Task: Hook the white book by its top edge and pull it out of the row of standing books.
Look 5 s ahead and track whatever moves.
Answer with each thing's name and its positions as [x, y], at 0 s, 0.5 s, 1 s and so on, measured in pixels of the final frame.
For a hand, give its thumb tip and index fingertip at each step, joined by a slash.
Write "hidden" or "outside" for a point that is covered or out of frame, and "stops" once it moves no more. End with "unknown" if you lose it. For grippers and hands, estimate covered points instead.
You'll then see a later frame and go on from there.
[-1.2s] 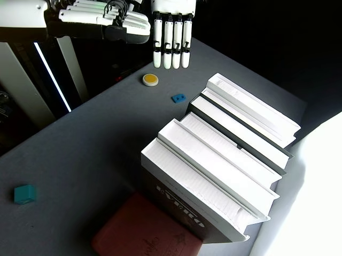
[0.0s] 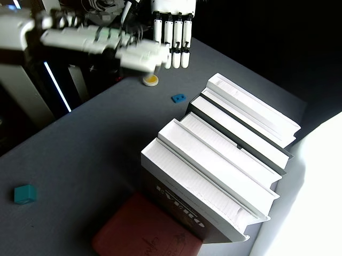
white hardcover book: [203, 183] [203, 183] [203, 183] [203, 182] [200, 178] [197, 174] [189, 165] [176, 150] [160, 138] [147, 136] [139, 145]
left robot hand: [126, 45]/[168, 51] [128, 71]/[175, 79] [131, 97]/[182, 107] [132, 116]/[186, 128] [125, 108]/[177, 121] [118, 101]/[168, 114] [107, 91]/[155, 107] [94, 78]/[138, 95] [83, 72]/[120, 90] [76, 82]/[106, 100] [74, 101]/[99, 118]

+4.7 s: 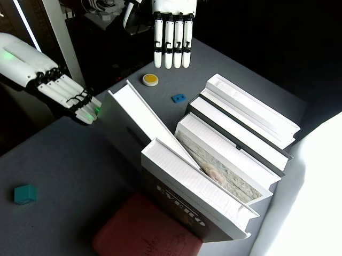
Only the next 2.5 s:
white hardcover book: [143, 137] [136, 150] [143, 160] [146, 162] stops
left robot hand: [74, 88]/[102, 106] [75, 109]/[97, 127] [85, 120]/[108, 139] [82, 92]/[109, 110] [83, 53]/[119, 68] [110, 29]/[153, 38]

